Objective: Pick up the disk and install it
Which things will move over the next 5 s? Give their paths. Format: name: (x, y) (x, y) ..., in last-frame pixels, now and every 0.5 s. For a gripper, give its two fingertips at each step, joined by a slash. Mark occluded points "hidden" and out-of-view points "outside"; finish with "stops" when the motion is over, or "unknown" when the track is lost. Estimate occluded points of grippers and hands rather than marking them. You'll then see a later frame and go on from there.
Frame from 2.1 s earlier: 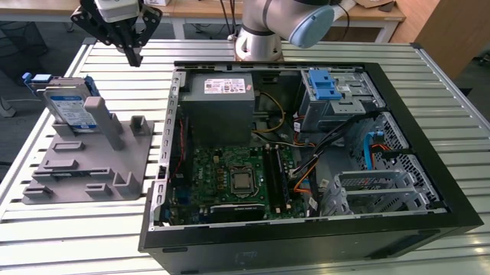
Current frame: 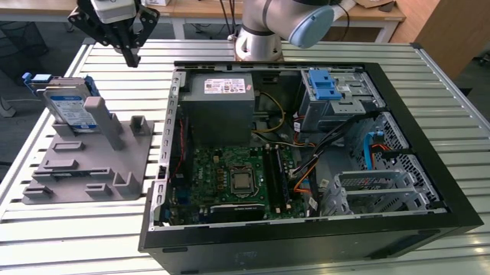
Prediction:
gripper: (135, 66)/(135, 66) (134, 66)/(134, 66) (131, 65)/(131, 65) (129, 65)/(129, 65) (129, 65)/(129, 65) (126, 65)/(125, 65) (118, 65)/(118, 65) stops

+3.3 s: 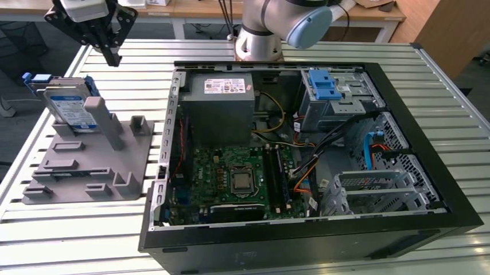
gripper: (117, 65)/(116, 65) (116, 65)/(116, 65) (116, 65)/(116, 65) (116, 65)/(115, 65) (113, 65)/(113, 65) (109, 65)/(109, 65) (105, 65)/(104, 65) (100, 65)/(99, 65) stops

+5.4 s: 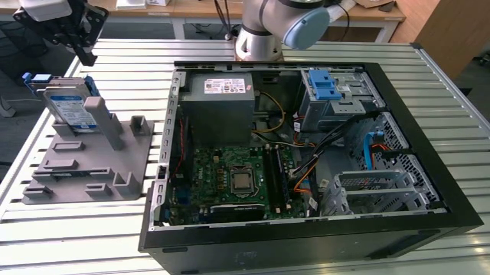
gripper: (91, 64)/(91, 64) (83, 64)/(83, 64) (83, 64)/(83, 64) (82, 64)/(81, 64) (78, 64)/(78, 64) (75, 64)/(74, 64) (72, 64)/(71, 64) (70, 65)/(69, 65) (69, 65)/(69, 65) stops

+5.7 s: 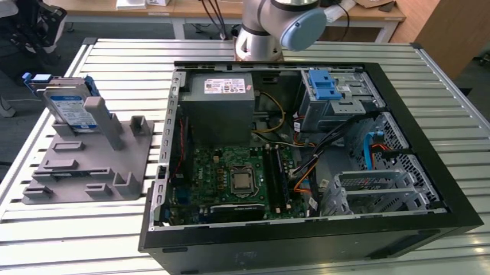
gripper: (54, 65)/(54, 65) (44, 65)/(44, 65) (37, 65)/(37, 65) stops

